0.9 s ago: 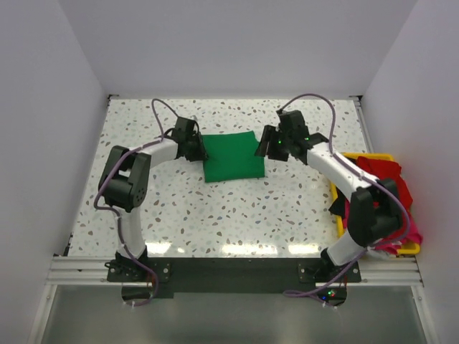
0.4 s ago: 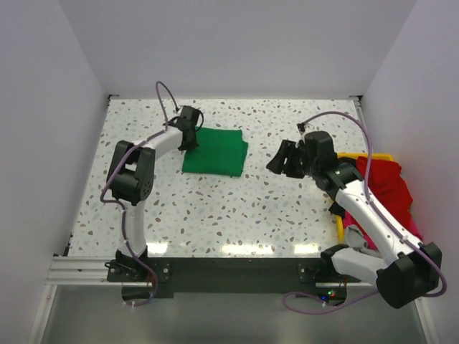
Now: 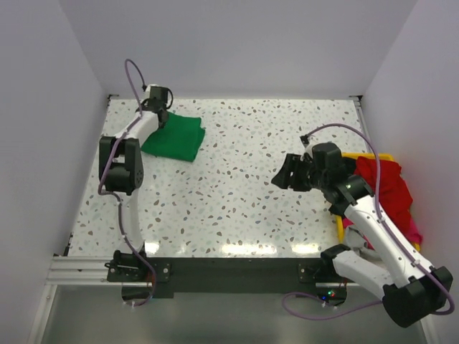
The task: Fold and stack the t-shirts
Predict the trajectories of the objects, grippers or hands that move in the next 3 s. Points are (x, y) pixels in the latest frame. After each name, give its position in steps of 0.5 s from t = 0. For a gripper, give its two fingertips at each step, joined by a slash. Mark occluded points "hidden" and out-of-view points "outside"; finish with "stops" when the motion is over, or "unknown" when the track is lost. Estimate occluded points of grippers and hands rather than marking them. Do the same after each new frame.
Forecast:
folded green t-shirt: (174, 136) (159, 127) (146, 123) (138, 121) stops
robot's left gripper: (149, 125)/(149, 125) (132, 121)/(132, 121) (118, 118)/(119, 118) (108, 118)/(112, 117) (108, 106)/(125, 98) (184, 142)/(203, 139) (196, 169)/(216, 172)
robot's right gripper: (272, 181)/(285, 182) (275, 189)/(287, 190) (272, 189)/(284, 190) (272, 189)/(285, 190) (273, 189)/(286, 190) (282, 184)/(296, 185) (287, 186)/(302, 188)

